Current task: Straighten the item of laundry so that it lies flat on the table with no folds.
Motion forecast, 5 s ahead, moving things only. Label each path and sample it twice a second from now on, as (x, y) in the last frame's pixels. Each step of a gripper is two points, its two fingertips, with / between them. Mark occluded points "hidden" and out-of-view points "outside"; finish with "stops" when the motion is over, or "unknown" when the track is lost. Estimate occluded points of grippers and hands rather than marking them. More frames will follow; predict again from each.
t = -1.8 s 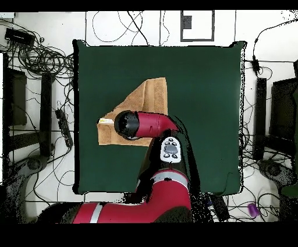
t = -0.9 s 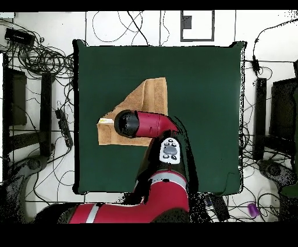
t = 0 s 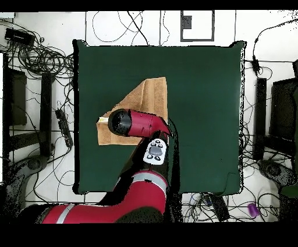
gripper: (135, 116)/(144, 118) (137, 116)/(137, 116) (137, 116)/(137, 116) (136, 118)/(136, 118) (140, 117)/(140, 117) (144, 98)/(144, 98) (136, 90)/(136, 90) (127, 93)/(127, 93) (110, 91)/(110, 91) (106, 81)/(106, 81) (110, 75)/(110, 75)

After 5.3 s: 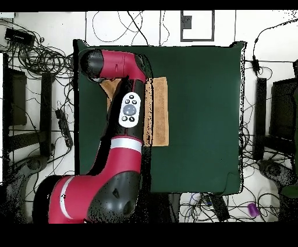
gripper: (114, 70)/(114, 70) (107, 69)/(107, 69) (104, 69)/(104, 69) (114, 61)/(114, 61) (137, 48)/(137, 48) (158, 65)/(158, 65) (170, 80)/(170, 80) (168, 91)/(168, 91) (159, 95)/(159, 95) (154, 95)/(154, 95) (152, 94)/(153, 95)

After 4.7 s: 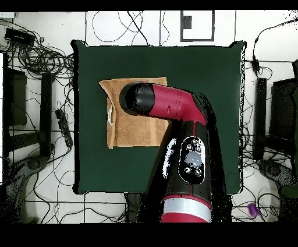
tan towel: (138, 112) (138, 112) (138, 112) (138, 112) (138, 112) (138, 112) (138, 112) (138, 112) (138, 112) (136, 112) (131, 113)
gripper: (153, 94)/(153, 94) (149, 92)/(156, 99) (141, 93)/(148, 100) (127, 94)/(134, 101) (127, 99)/(134, 105) (133, 104)/(140, 111) (136, 105)/(143, 112) (137, 106)/(143, 112) (136, 110)/(142, 117) (130, 114)/(136, 120) (118, 115)/(124, 121)

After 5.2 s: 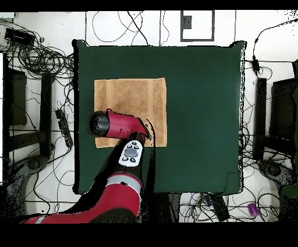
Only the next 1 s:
gripper: (117, 115)/(123, 121) (119, 113)/(125, 120) (153, 102)/(158, 111)

